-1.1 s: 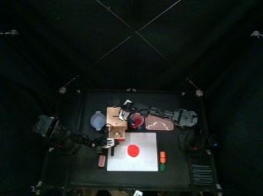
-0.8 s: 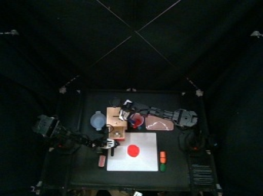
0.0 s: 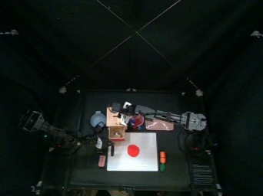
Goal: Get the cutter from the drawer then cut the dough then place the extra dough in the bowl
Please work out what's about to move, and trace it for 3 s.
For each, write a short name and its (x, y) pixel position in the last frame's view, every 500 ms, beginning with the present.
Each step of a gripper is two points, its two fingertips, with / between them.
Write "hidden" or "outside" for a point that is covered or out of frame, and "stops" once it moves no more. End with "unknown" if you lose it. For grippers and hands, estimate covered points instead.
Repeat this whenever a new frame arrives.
small metal cookie cutter: (117, 134) (117, 134) (117, 134) hidden hidden (123, 133) (137, 142)
left gripper: (113, 145)/(113, 144) (107, 144)/(107, 142) (105, 143)/(105, 141) stops
right gripper: (113, 117)/(113, 115) (113, 134)/(114, 129) (113, 136)/(114, 130) (115, 136)/(116, 132) (114, 133)/(115, 131) (120, 134)/(120, 132) (134, 141)/(134, 139)

